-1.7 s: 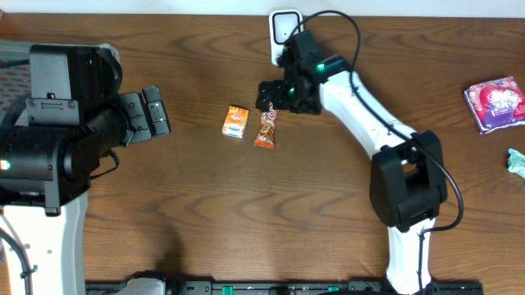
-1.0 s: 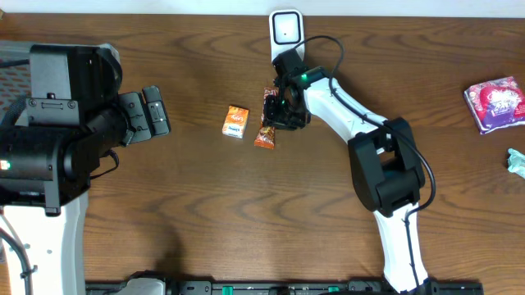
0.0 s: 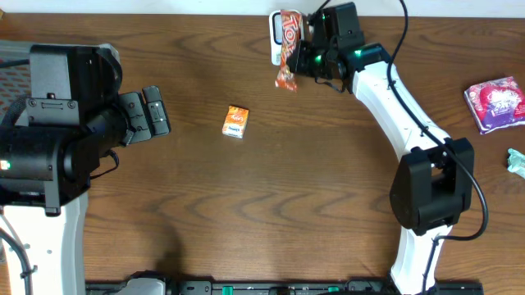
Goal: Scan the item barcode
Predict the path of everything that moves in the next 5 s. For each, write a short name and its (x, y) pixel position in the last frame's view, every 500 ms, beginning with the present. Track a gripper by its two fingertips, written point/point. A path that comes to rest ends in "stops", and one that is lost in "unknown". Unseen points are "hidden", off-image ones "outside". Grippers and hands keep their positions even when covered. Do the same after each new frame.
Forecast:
red-orange candy bar: (289, 50) (293, 40) (360, 56) (455, 89) (489, 130) (503, 147) stops
right gripper: (288, 62)/(293, 65) (288, 57)/(293, 60) (352, 66)/(356, 69) (437, 79)/(441, 84) outside (401, 87)/(418, 107) (348, 92)/(371, 108) (259, 99)/(291, 110) (227, 120)/(252, 126) (228, 126)/(238, 129) (233, 134)/(238, 137)

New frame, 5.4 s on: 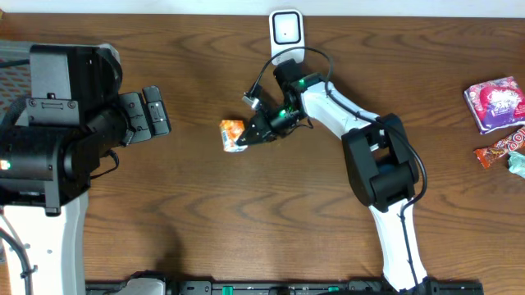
small orange tissue pack: (234, 135) hidden hidden hidden (499, 117) (514, 130) (502, 136) stops
right gripper: (236, 141)/(240, 144) (280, 50)/(287, 49) (286, 31)/(295, 29) (378, 67)/(388, 69) (471, 103)/(481, 108) (507, 125)/(518, 132) (481, 111)/(512, 133) (487, 80)/(518, 103) (454, 121)/(486, 140) (421, 161)/(454, 176) (387, 202)/(422, 213)

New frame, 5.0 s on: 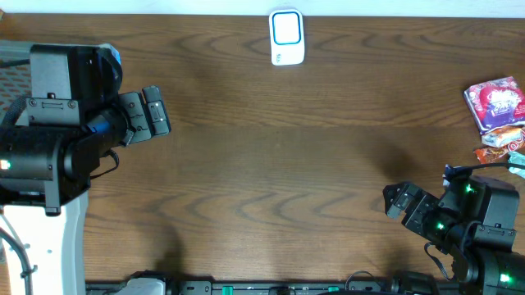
right gripper: (387, 202)/(422, 213) (383, 192)/(423, 204) (378, 183)/(421, 193) (376, 170)/(416, 172) (384, 161)/(431, 158) (389, 157)/(441, 156) (382, 165)/(432, 166) stops

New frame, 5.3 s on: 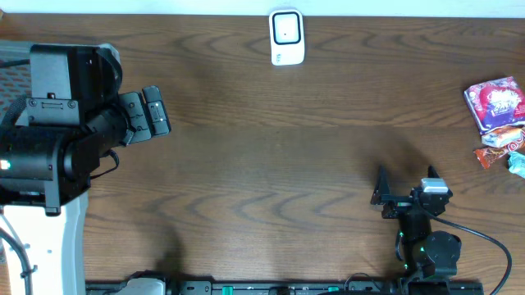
left gripper: (107, 125)/(157, 113) (109, 149)/(160, 138) (125, 156)/(173, 148) (127, 157)/(174, 151) stops

